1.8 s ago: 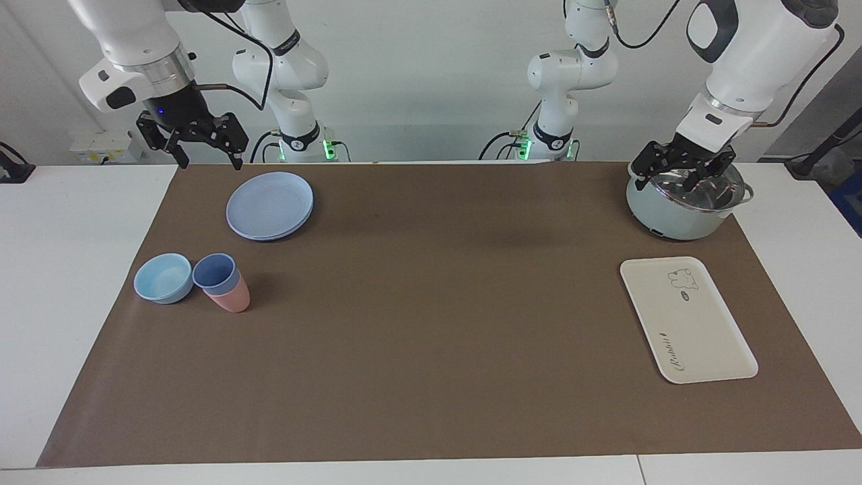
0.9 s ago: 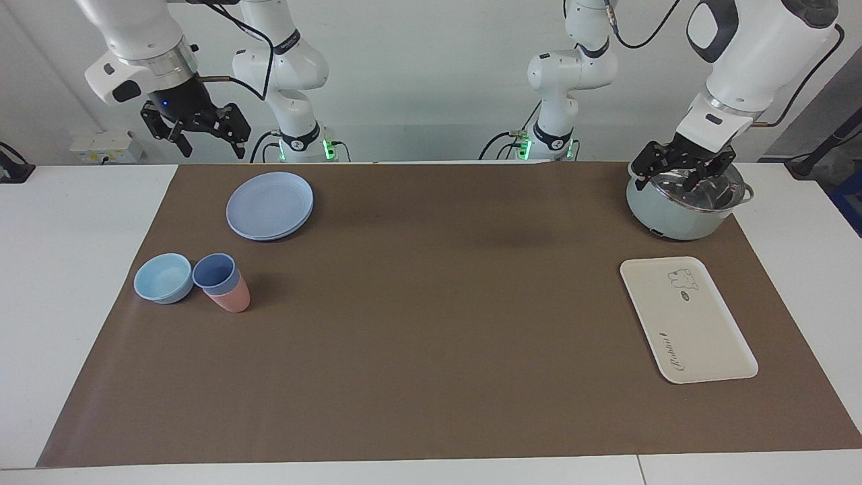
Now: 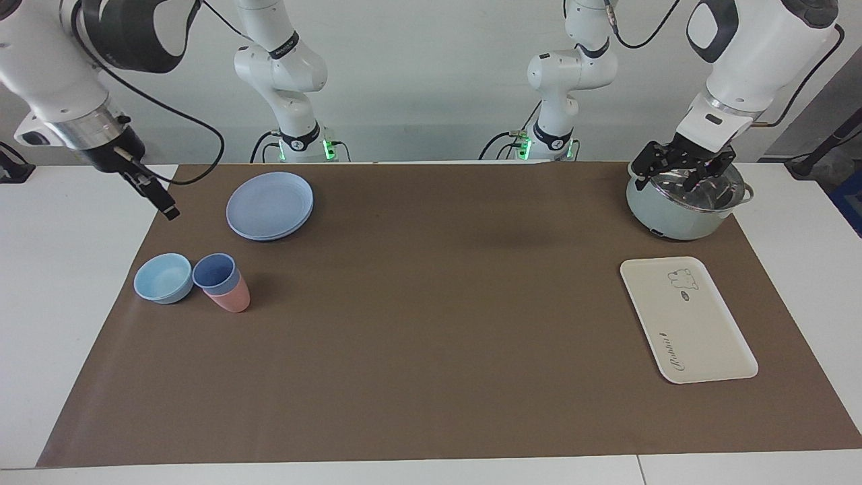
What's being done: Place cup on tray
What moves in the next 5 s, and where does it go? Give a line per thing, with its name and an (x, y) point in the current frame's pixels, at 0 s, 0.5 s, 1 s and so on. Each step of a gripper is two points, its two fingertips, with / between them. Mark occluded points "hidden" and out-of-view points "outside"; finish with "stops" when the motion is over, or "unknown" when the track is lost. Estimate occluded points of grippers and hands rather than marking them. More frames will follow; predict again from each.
blue cup: (221, 279) (221, 279) (221, 279) (221, 279) (221, 279) (225, 279) (251, 260) (284, 242) (354, 213) (395, 210) (416, 212)
pink cup: (228, 288) (228, 288) (228, 288) (228, 288) (228, 288) (231, 288) (250, 273) (282, 256) (351, 229) (391, 227) (411, 229)
robot's left gripper: (642, 186)/(687, 187) (642, 186)/(687, 187) (642, 186)/(687, 187) (642, 186)/(687, 187) (642, 186)/(687, 187) (642, 186)/(687, 187) (642, 186)/(687, 187) (642, 186)/(687, 187) (642, 186)/(687, 187) (600, 188)/(643, 189) (484, 183)/(522, 181)
robot's right gripper: (152, 192)/(175, 212) (148, 242)/(152, 268) (176, 272)/(169, 305) (202, 275)/(198, 308) (218, 275)/(214, 308) (238, 277)/(234, 310) (254, 272)/(253, 297) (297, 251)/(299, 278) (356, 228)/(361, 255) (393, 225)/(394, 254) (427, 230)/(425, 259)

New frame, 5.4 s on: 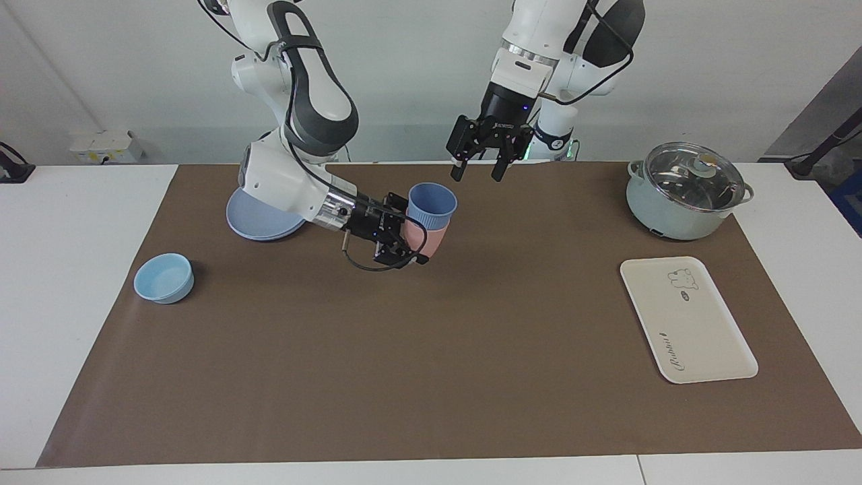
blue cup: (430, 213) (425, 219) (424, 221) (447, 217) (506, 213) (602, 238) (674, 269) (685, 291) stops
pink cup: (424, 230) (420, 237) (418, 239) (413, 242) (397, 249) (346, 256) (290, 255) (268, 268) (265, 272) (272, 271) (274, 269)
robot's left gripper: (460, 185)/(492, 186) (437, 217)/(468, 217) (446, 219)/(449, 219) (456, 203)/(458, 203) (522, 200)/(524, 199) (625, 231)/(627, 231) (696, 265)/(698, 265) (704, 289)/(706, 289) (694, 288)/(715, 288) (665, 236)/(708, 242) (606, 212)/(648, 217)
robot's right gripper: (429, 231)/(426, 260) (425, 237)/(421, 267) (424, 239)/(419, 268) (424, 239)/(419, 268) (407, 248)/(397, 278) (359, 253)/(347, 285) (309, 253)/(298, 282) (286, 267)/(275, 295) (283, 272)/(272, 299) (289, 269)/(279, 295) (293, 268)/(282, 293)

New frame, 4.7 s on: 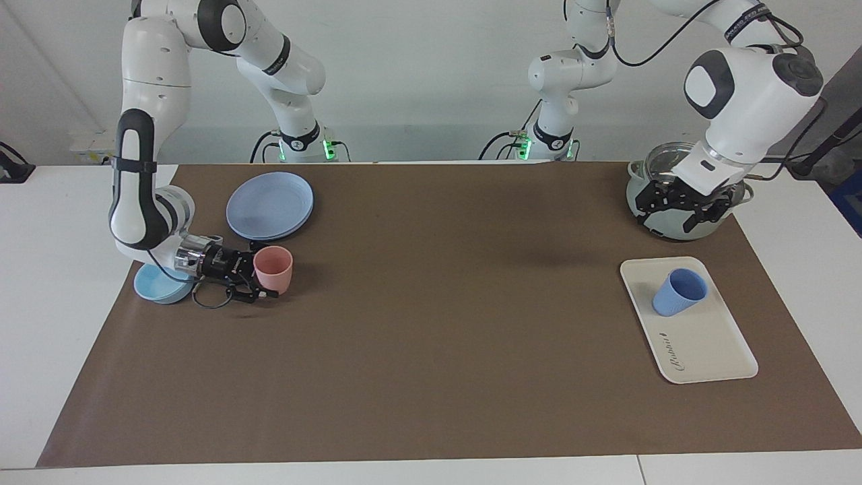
robot's left gripper: (645, 222)/(687, 229) (601, 207)/(643, 212) (629, 168)/(674, 171) (640, 170)/(687, 172) (639, 174)/(685, 177) (635, 183)/(681, 184) (632, 182)/(677, 183) stops
robot's right gripper: (291, 269)/(280, 294) (294, 266)/(283, 292) (295, 262)/(282, 291) (290, 263)/(276, 292) (276, 265)/(259, 293) (259, 256)/(245, 282) (236, 235)/(233, 257) (239, 226)/(268, 235) (257, 220)/(299, 223) (209, 175)/(260, 179) (199, 163)/(249, 169)

